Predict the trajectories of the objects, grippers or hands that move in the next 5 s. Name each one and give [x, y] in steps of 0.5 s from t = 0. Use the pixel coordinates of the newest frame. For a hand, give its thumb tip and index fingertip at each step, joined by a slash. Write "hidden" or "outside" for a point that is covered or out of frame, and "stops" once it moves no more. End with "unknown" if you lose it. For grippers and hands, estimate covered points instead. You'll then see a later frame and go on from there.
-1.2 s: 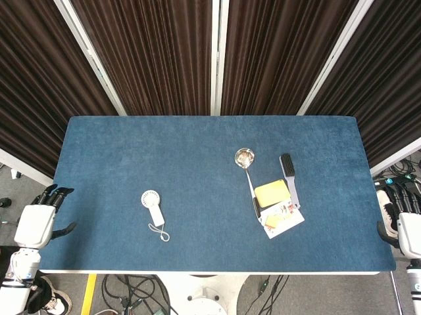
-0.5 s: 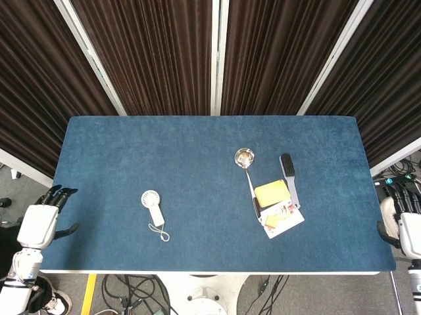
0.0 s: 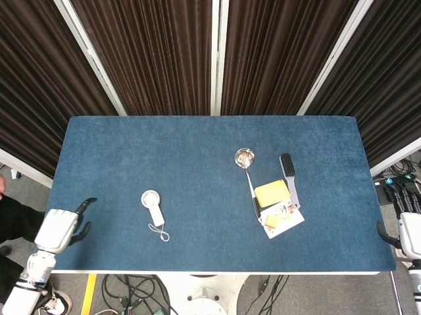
left robot hand: [90, 222]/[97, 199] [116, 230]/[126, 209] [136, 234]/[149, 215] [141, 228]/[152, 209] [141, 224]/[153, 206] [142, 225]/[153, 206] [142, 225]/[154, 207] [143, 225]/[154, 207] [143, 225]/[154, 207] [144, 223]/[155, 204] [135, 218]/[145, 197]

